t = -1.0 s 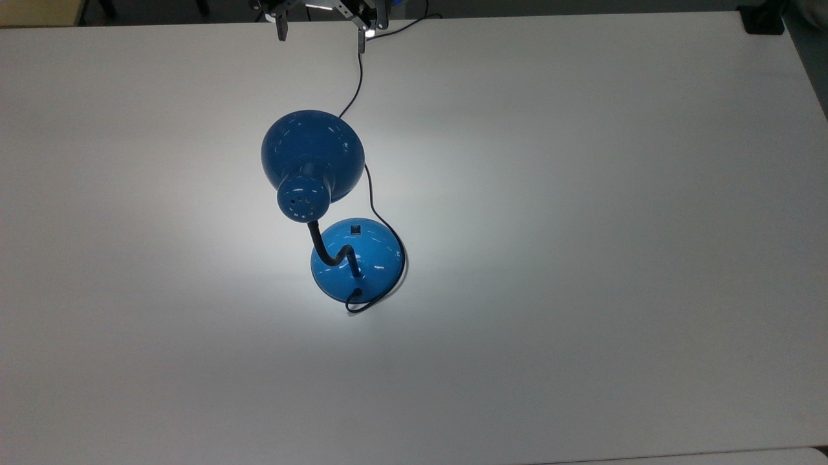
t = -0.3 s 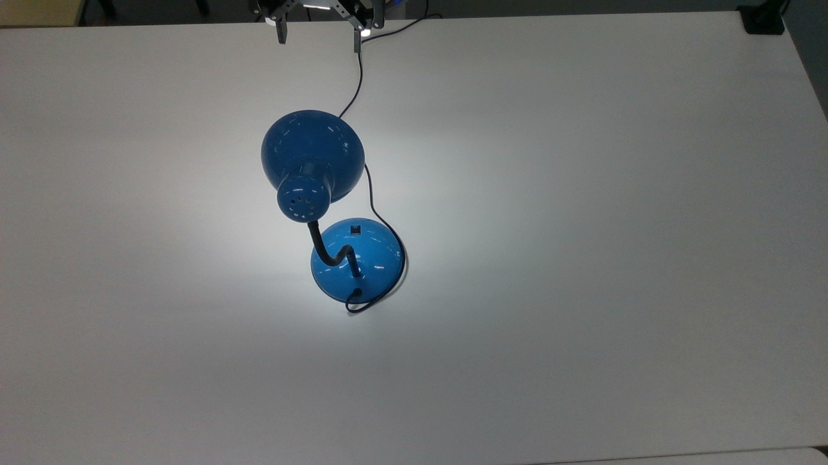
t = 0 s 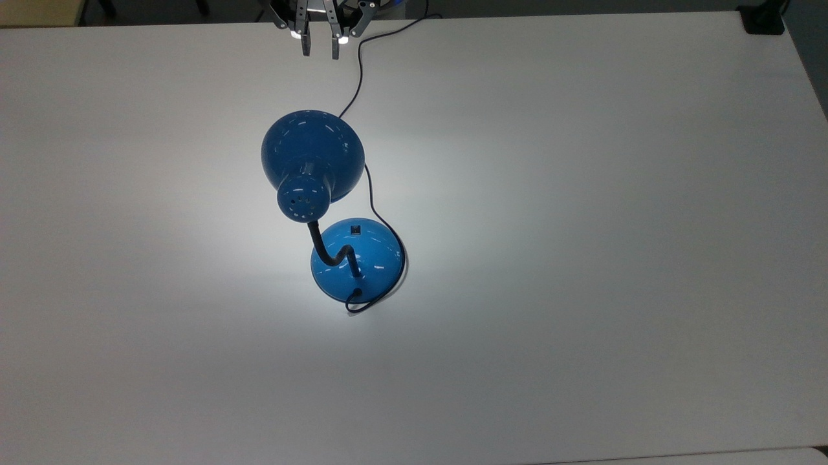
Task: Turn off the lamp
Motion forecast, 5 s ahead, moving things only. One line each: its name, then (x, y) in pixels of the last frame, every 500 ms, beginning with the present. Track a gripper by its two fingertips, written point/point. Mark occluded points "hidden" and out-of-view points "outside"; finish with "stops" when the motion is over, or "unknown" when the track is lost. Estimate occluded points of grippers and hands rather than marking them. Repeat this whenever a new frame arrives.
gripper: (306, 49)/(336, 53) (331, 71)/(332, 71) (350, 125)/(351, 125) (369, 179)/(370, 179) (366, 209)/(367, 209) (359, 223)/(360, 223) (357, 227)/(357, 228) (357, 220)/(358, 220) (349, 162)/(351, 162) (330, 92)/(335, 92) (299, 51)/(323, 56)

